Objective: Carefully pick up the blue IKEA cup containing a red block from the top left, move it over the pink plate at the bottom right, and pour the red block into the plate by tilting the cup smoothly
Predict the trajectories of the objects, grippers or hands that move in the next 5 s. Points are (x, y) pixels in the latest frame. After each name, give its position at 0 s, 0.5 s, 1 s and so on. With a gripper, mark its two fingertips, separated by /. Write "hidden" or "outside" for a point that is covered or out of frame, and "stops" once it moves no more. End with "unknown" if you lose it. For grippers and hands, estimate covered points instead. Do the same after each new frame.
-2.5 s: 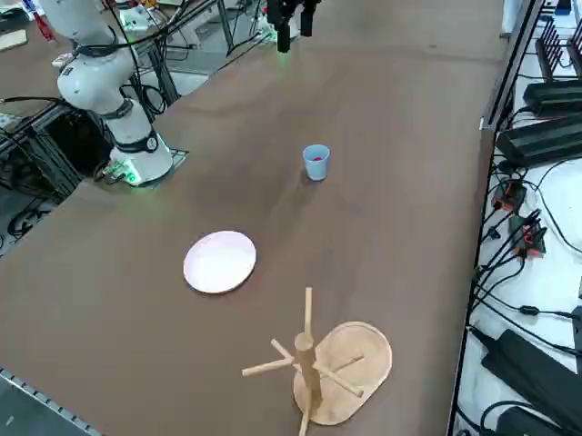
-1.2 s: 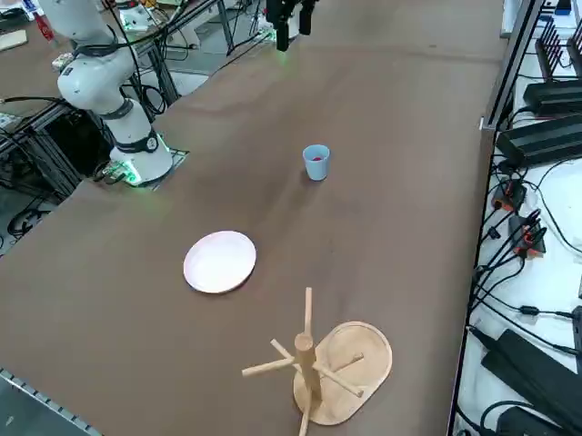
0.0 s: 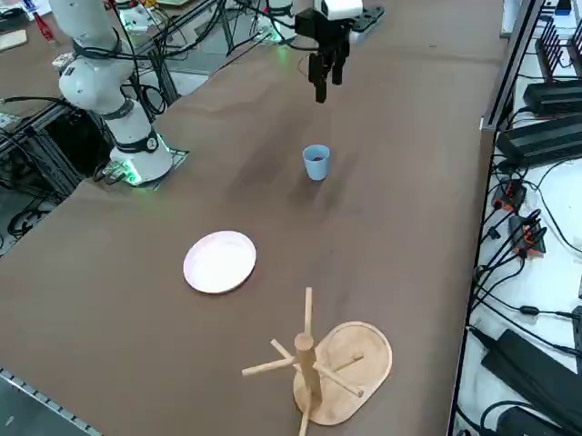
gripper: (320, 100)/(337, 83) (321, 112)/(334, 95) (321, 123)/(331, 105) (317, 127)/(326, 110) (312, 136)/(321, 119) (314, 141)/(322, 123) (317, 147)/(324, 129) (318, 150)/(325, 132) (318, 154)/(325, 136) stops

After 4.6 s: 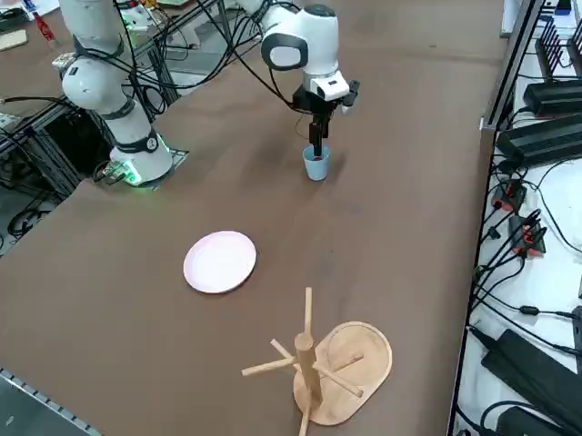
blue cup: (316, 163) (316, 163) (316, 163) (316, 163) (316, 163) (314, 164) (303, 166) (279, 170) (256, 175) (239, 184) (229, 198)
red block: (316, 165) (316, 165) (316, 165) (316, 166) (316, 166) (315, 166) (304, 168) (281, 173) (258, 178) (242, 187) (232, 202)
gripper: (318, 155)/(325, 138) (317, 157)/(324, 140) (316, 159)/(323, 144) (318, 158)/(321, 150) (320, 155)/(320, 154) (319, 155)/(319, 154) (310, 154)/(311, 154) (295, 145)/(296, 145) (266, 155)/(266, 154) (244, 171)/(244, 170) (235, 185)/(235, 185)

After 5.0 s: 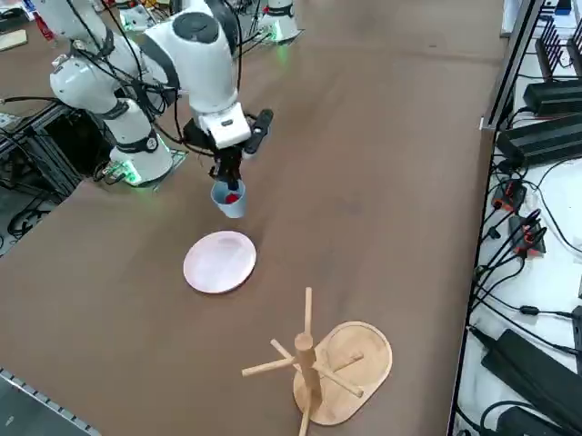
blue cup: (229, 198) (226, 198) (223, 199) (220, 203) (220, 205) stops
red block: (232, 202) (228, 203) (225, 204) (221, 208) (219, 210) (219, 210) (218, 211) (216, 212) stops
gripper: (235, 185)/(235, 185) (231, 188)/(232, 187) (227, 186)/(227, 185) (221, 190)/(222, 190) (219, 191)/(220, 190) (221, 188)/(221, 187) (218, 194)/(218, 193) (213, 195)/(213, 195) (214, 198)/(214, 198) (211, 198)/(210, 198) (209, 197)/(209, 196)

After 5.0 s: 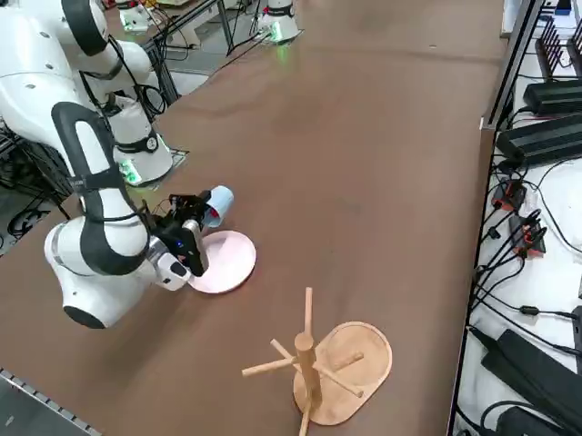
blue cup: (216, 205) (218, 205) (219, 205) (219, 203) (218, 200) (216, 197) (216, 201) (237, 195) (258, 189) (278, 183) (285, 178)
red block: (213, 211) (213, 214) (213, 217) (212, 224) (210, 236) (208, 248) (199, 269) stops
gripper: (209, 197)/(209, 196) (212, 197)/(212, 197) (213, 199)/(213, 198) (210, 197)/(210, 197) (209, 193)/(208, 193) (206, 192)/(206, 191) (208, 196)/(207, 195) (233, 195)/(233, 194) (257, 175)/(257, 174) (280, 173)/(280, 172) (287, 166)/(287, 165)

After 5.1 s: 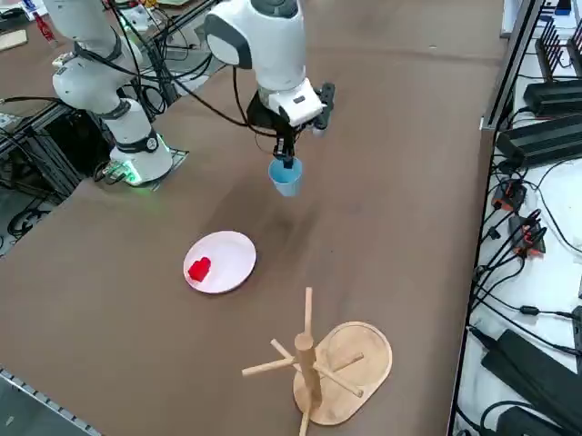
blue cup: (286, 176) (292, 163) (298, 150) (304, 137) (310, 152) (314, 162) stops
gripper: (289, 164)/(289, 163) (298, 145)/(298, 144) (307, 124)/(308, 124) (312, 129)/(313, 129) (319, 151)/(320, 150) (322, 153)/(323, 153) (324, 159)/(324, 158) (323, 160)/(327, 158) (323, 159)/(334, 154) (334, 148)/(350, 139) (345, 132)/(366, 118)

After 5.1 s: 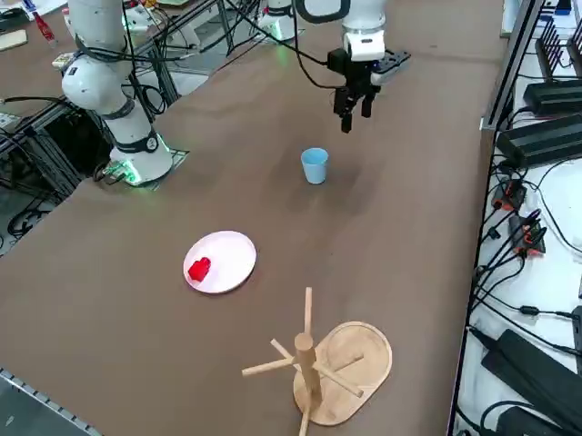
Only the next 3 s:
gripper: (346, 131)/(366, 117) (341, 134)/(356, 115) (310, 113)/(330, 92) (295, 69)/(318, 51) (284, 75)/(308, 58) (284, 78)/(309, 60) (285, 70)/(310, 51)

